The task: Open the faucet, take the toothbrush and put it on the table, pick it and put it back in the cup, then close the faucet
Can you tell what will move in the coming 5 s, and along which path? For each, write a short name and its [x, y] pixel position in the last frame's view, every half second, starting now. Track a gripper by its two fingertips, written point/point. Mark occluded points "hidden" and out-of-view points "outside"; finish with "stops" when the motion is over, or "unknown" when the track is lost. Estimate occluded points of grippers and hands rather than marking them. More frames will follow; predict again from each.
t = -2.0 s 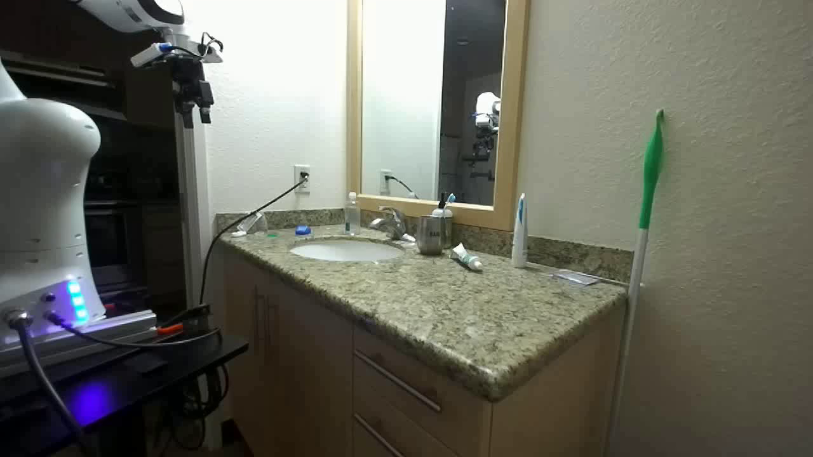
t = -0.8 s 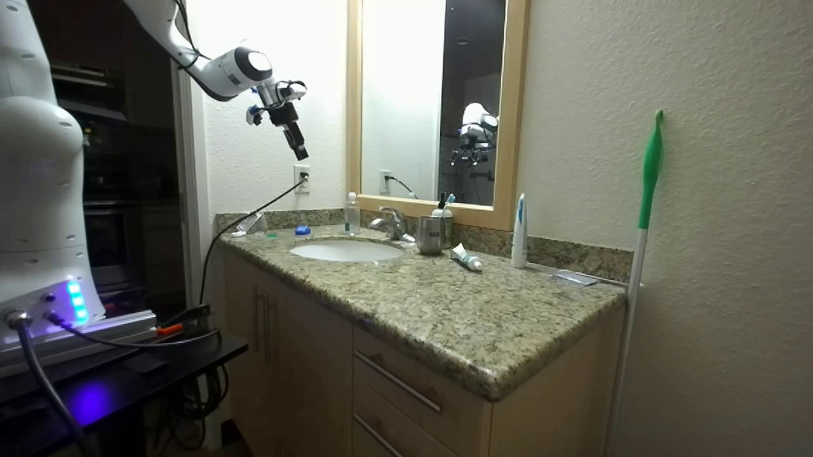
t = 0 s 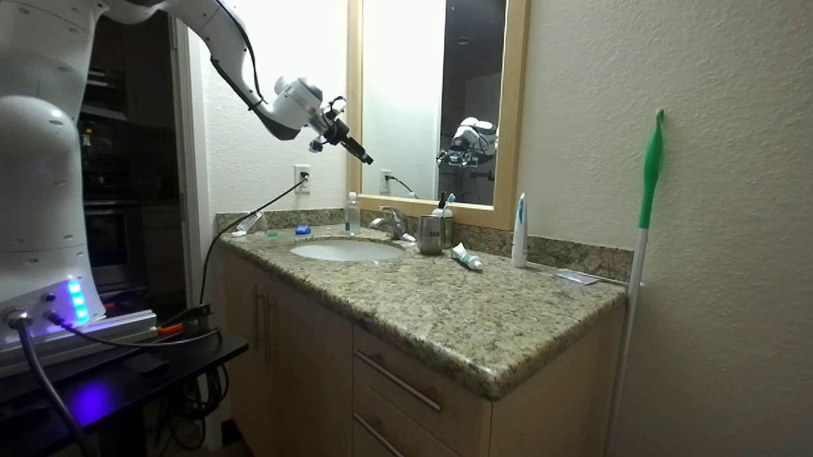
gripper: [371, 163]/[365, 162] [373, 168]/[367, 168] [375, 191]/[366, 195] [377, 196]/[370, 199] [381, 209]/[375, 209] [385, 212]/[381, 212] [383, 212]/[381, 212] [387, 200]/[386, 198] [392, 171]/[391, 168] [398, 151]/[404, 156] [397, 170]/[406, 176]

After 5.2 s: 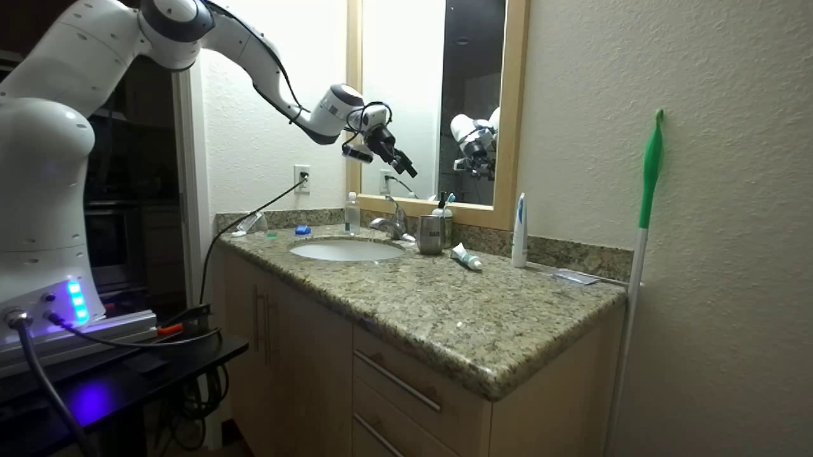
blue toothbrush: [437, 222] [437, 222] [437, 222] [437, 222] [437, 222] [434, 222] [432, 221] [443, 195] [458, 159] [464, 161] [449, 209]
gripper: [403, 172]/[414, 176] [429, 188]/[443, 187] [426, 197]/[443, 198] [428, 204]/[446, 206] [435, 209]/[451, 209] [437, 210]/[443, 210] [437, 208]/[438, 208] [442, 190]/[443, 190] [459, 138]/[460, 138] [478, 136]/[479, 137] [461, 210]/[462, 210]

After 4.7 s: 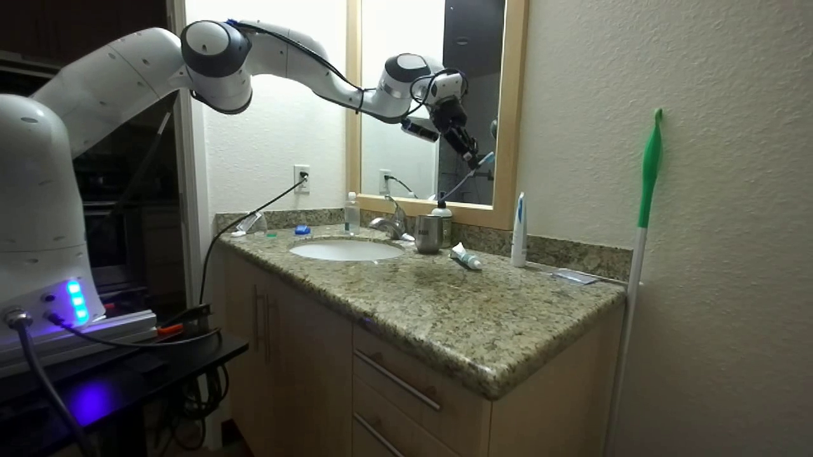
blue toothbrush: [465, 179] [435, 236] [400, 248] [393, 275] stops
gripper: [476, 168]/[477, 169] [447, 234]/[448, 234] [416, 243]/[417, 245] [418, 236]/[422, 242] [425, 176]/[433, 180] [446, 177]/[443, 178] [442, 180]/[437, 183] [439, 205]/[429, 208] [429, 253]/[414, 255] [422, 257]/[410, 255] [412, 260]/[401, 252]

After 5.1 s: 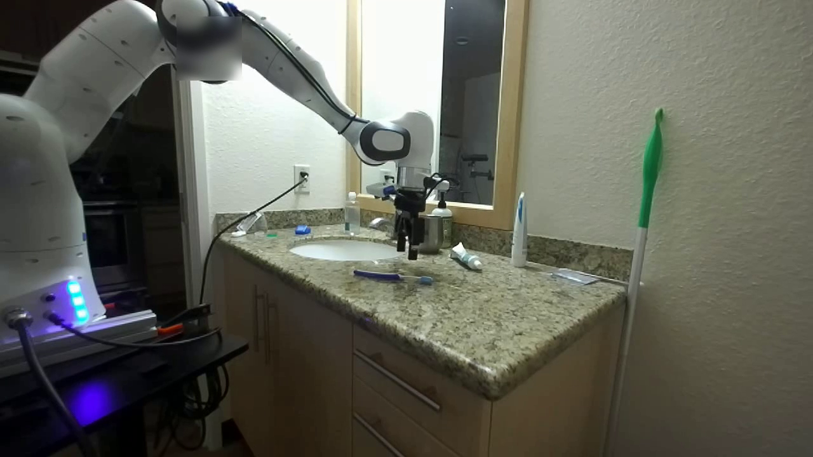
gripper: [413, 260]/[401, 253] [424, 256]/[404, 258] [428, 254]/[412, 255] [435, 251]/[417, 253] [449, 244]/[435, 247] [433, 254]/[432, 249] [460, 202]/[468, 197] [448, 216]/[464, 208] [440, 239]/[462, 229] [443, 245]/[469, 236] [448, 258]/[476, 249]

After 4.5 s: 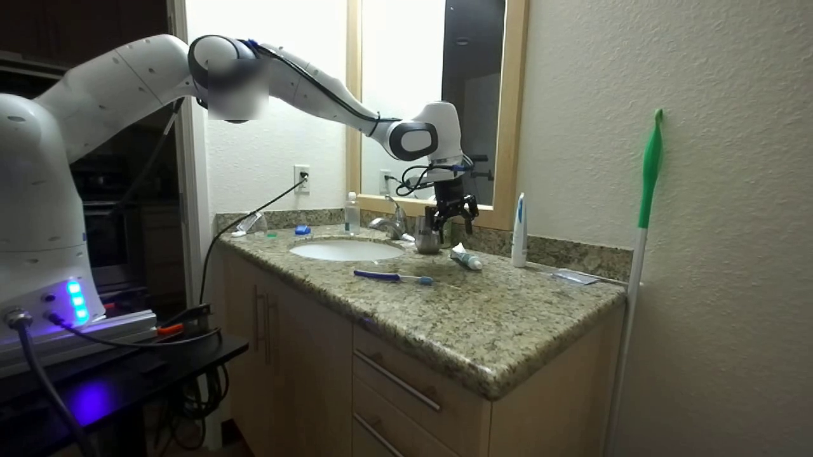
toothpaste tube: [466, 258] [467, 258] [468, 258] [473, 253] [492, 229] [499, 197] [490, 178] [476, 174] [453, 162] [444, 160] [449, 171]
gripper: [442, 244]/[468, 235] [448, 258]/[476, 249] [452, 264]/[478, 256] [466, 261]/[476, 258] [489, 243]/[493, 241] [506, 191]/[508, 188] [482, 175]/[482, 173] [482, 178]/[483, 176] [448, 169]/[447, 167] [443, 157]/[442, 155] [452, 178]/[451, 176]

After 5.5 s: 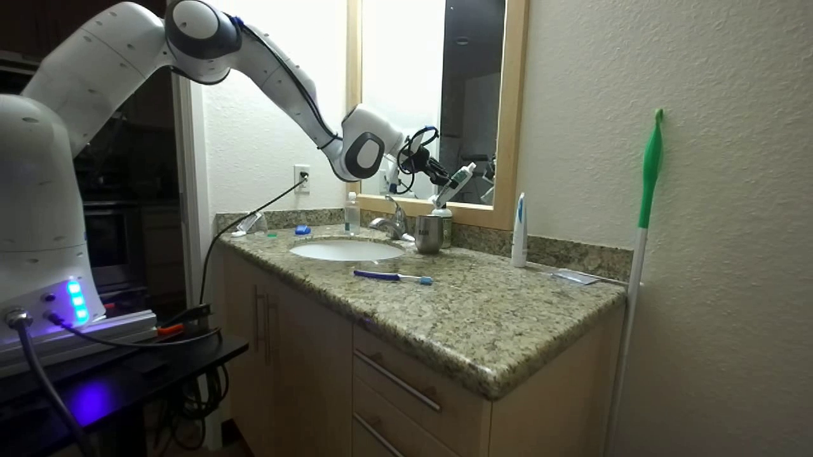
toothpaste tube: [453, 185] [450, 192] [450, 198] [449, 201] [445, 208] [447, 211] [476, 249] stops
metal cup: [428, 234] [428, 234] [428, 234] [429, 234] [431, 234] [433, 234] [459, 237] stops
gripper: [455, 186]/[454, 184] [451, 190]/[450, 189] [451, 199]/[450, 197] [451, 202]/[450, 200] [446, 208]/[445, 206] [447, 207]/[445, 204] [453, 205]/[448, 198] [445, 205]/[440, 199] [415, 171]/[411, 169] [389, 171]/[385, 170] [382, 186]/[377, 184]

